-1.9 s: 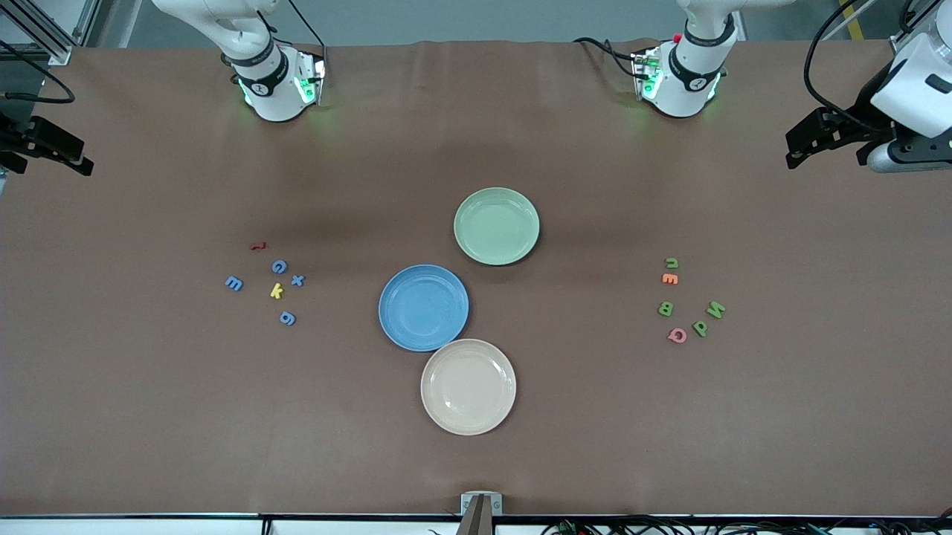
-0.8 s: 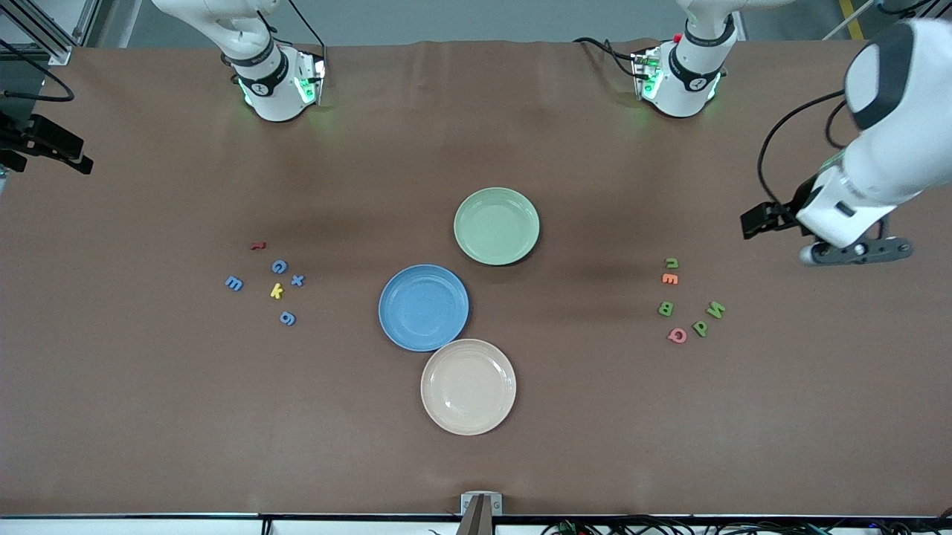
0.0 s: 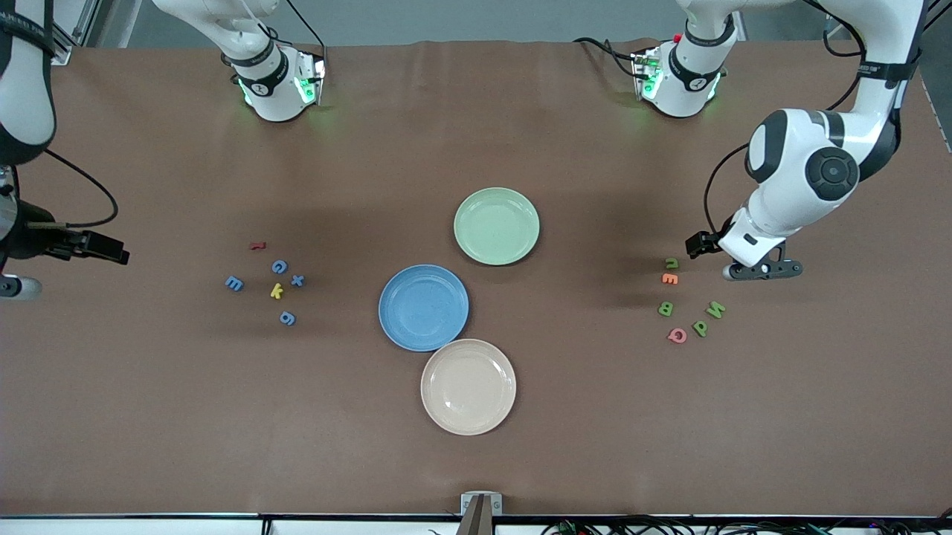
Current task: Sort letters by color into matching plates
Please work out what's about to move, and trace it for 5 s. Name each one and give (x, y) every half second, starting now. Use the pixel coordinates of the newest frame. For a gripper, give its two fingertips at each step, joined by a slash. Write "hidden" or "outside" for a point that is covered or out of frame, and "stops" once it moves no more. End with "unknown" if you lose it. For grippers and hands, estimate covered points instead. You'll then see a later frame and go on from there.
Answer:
robot's left gripper: (692, 256)/(733, 253) (682, 258)/(717, 257) (674, 261)/(704, 259) (665, 263)/(691, 261) (663, 265)/(685, 264) (666, 265)/(680, 264) (660, 265)/(671, 265) (610, 263)/(621, 263) (573, 249)/(584, 248) (541, 231)/(552, 229) (522, 218)/(532, 216)
robot's right gripper: (74, 256)/(126, 260) (120, 272)/(164, 279) (164, 273)/(199, 286) (194, 281)/(224, 296) (217, 280)/(243, 296) (217, 279)/(245, 293) (220, 279)/(244, 292) (223, 282)/(241, 291) stops

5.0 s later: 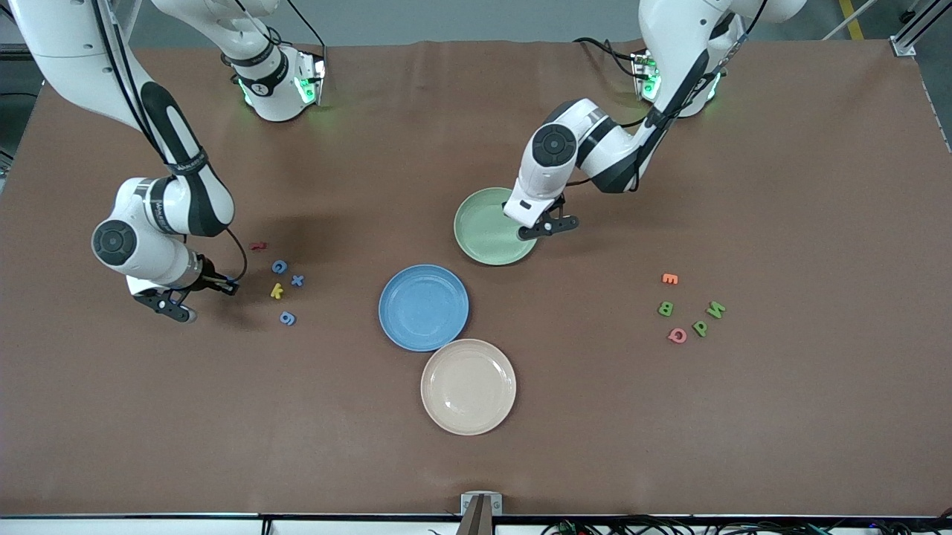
blue letter m: (231, 285) (252, 286) (312, 285) hidden hidden hidden (399, 321) stops
robot's left gripper: (521, 218)/(532, 216) (502, 227)/(518, 223) (512, 258)/(549, 244) (586, 300)/(627, 288) (629, 309)/(673, 307) (655, 307)/(695, 313) (663, 305)/(697, 314) (664, 302)/(691, 310) (660, 302)/(683, 309) stops
robot's right gripper: (220, 283)/(234, 289) (241, 284)/(255, 292) (322, 283)/(334, 293) (381, 291)/(392, 302) (394, 309)/(404, 321) (388, 308)/(406, 329) (363, 307)/(393, 334) (270, 303)/(313, 318) (154, 278)/(204, 282) (138, 251)/(189, 255) (181, 255)/(225, 258)

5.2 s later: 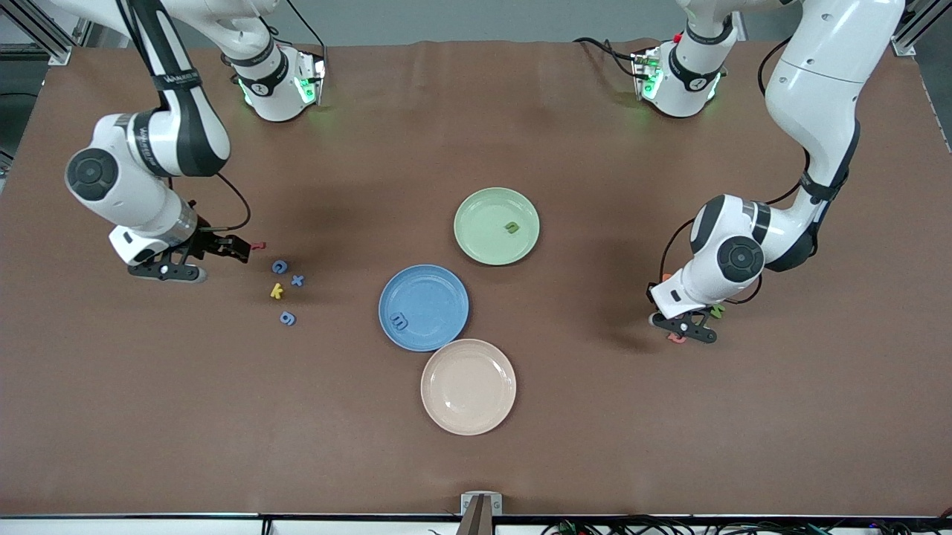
robot's left gripper: (659, 307)/(671, 310) (647, 304)/(658, 308) (605, 278)/(616, 280) (559, 246)/(570, 247) (528, 224)/(539, 223) (508, 214)/(519, 213) (498, 213)/(510, 212) (498, 230)/(534, 221) (565, 282)/(603, 266) (641, 317)/(680, 302) (686, 336)/(717, 320)
robot's right gripper: (203, 256)/(244, 259) (235, 262)/(271, 265) (252, 269)/(283, 272) (262, 267)/(291, 270) (269, 266)/(295, 270) (271, 267)/(291, 270) (275, 269)/(288, 271) (294, 273)/(307, 277) (382, 275)/(394, 282) (429, 290)/(440, 299) (420, 289)/(444, 308)

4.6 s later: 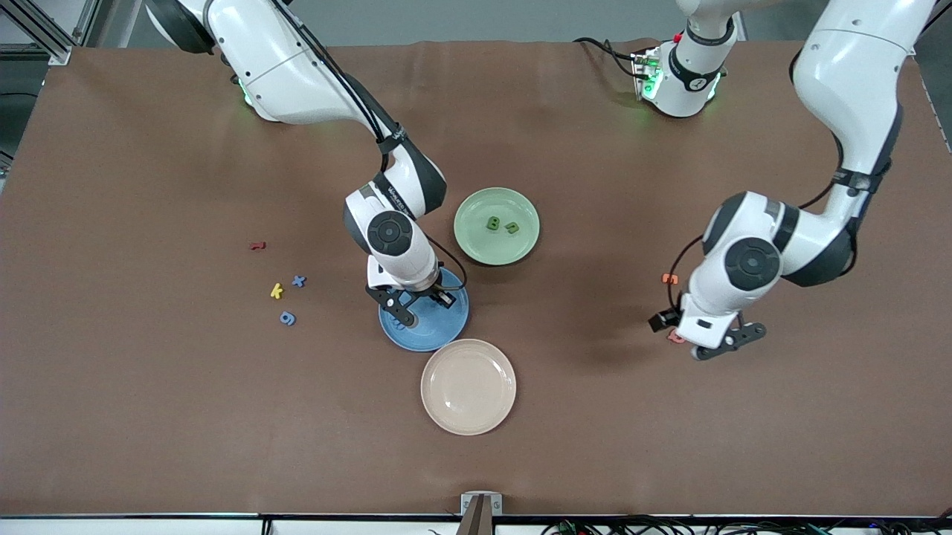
robot's left gripper: (659, 325)/(698, 309) (695, 337)/(723, 322) (709, 339)/(729, 326) (697, 335)/(715, 323) (697, 335)/(713, 324) (694, 334)/(709, 324) (695, 333)/(705, 326) (697, 336)/(706, 330) (686, 335)/(696, 329) (611, 315)/(620, 308) (552, 289)/(560, 281)
robot's right gripper: (432, 291)/(443, 300) (407, 289)/(436, 313) (326, 306)/(364, 324) (261, 319)/(302, 331) (231, 334)/(266, 338) (251, 331)/(277, 334) (267, 320)/(293, 321) (271, 319)/(296, 321) (275, 321)/(300, 323) (278, 314)/(303, 316) (278, 314)/(302, 316)

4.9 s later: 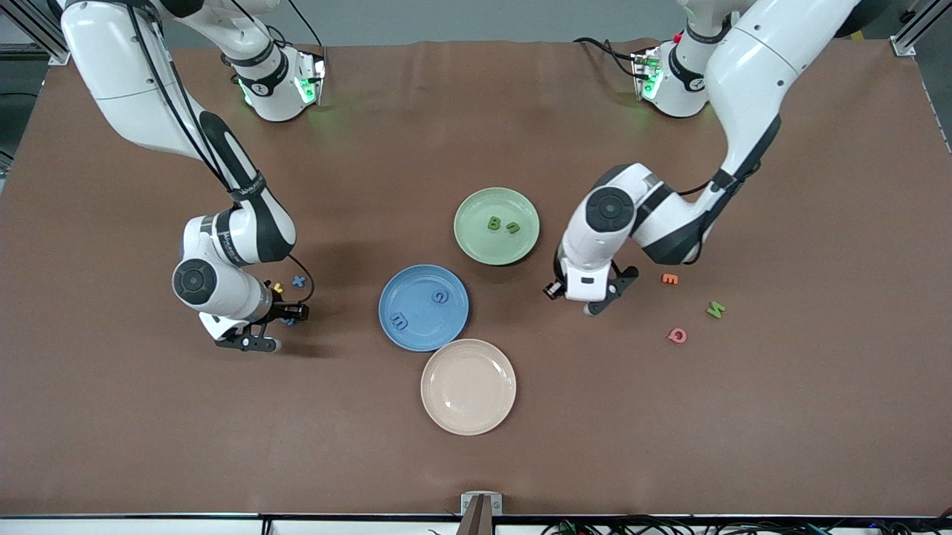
blue rounded letter: (287, 318) (290, 319) (291, 320) (293, 321) (324, 315) (365, 306) (402, 299) stops
robot's left gripper: (557, 292)/(565, 285) (516, 263)/(523, 256) (496, 246)/(503, 238) (489, 240)/(497, 230) (491, 261)/(513, 232) (569, 314)/(594, 283) (660, 341)/(680, 307) (701, 342)/(717, 306) (716, 336)/(729, 300) (718, 333)/(730, 300) (713, 328)/(725, 297)
robot's right gripper: (278, 314)/(302, 316) (284, 315)/(300, 316) (285, 315)/(298, 316) (285, 317)/(299, 318) (339, 309)/(353, 312) (391, 289)/(404, 293) (398, 284)/(411, 290) (388, 281)/(421, 294) (369, 285)/(406, 297) (323, 284)/(361, 291) (300, 279)/(336, 284)

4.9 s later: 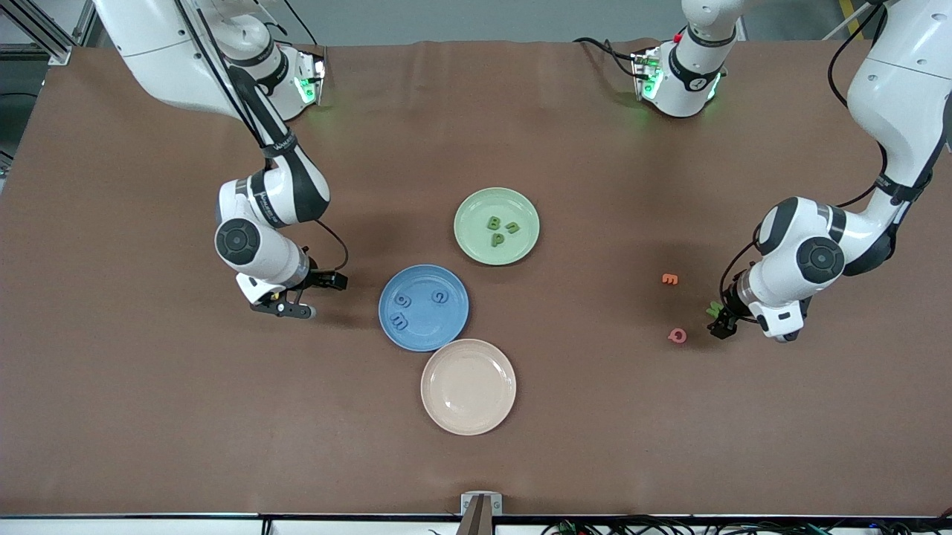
robot's left gripper: (713, 328)/(726, 298) (711, 324)/(723, 296) (711, 319)/(718, 302) (706, 320)/(712, 309) (686, 328)/(694, 318) (649, 319)/(659, 310) (593, 299)/(603, 292) (540, 272)/(551, 264) (497, 241)/(507, 232) (478, 229)/(487, 220) (473, 226)/(485, 215)
robot's right gripper: (304, 281)/(340, 286) (288, 281)/(323, 286) (288, 283)/(312, 287) (285, 281)/(306, 285) (286, 279)/(306, 284) (287, 279)/(306, 284) (287, 279)/(307, 284) (288, 277)/(307, 282) (294, 279)/(304, 281) (316, 279)/(326, 283) (383, 283)/(393, 288)

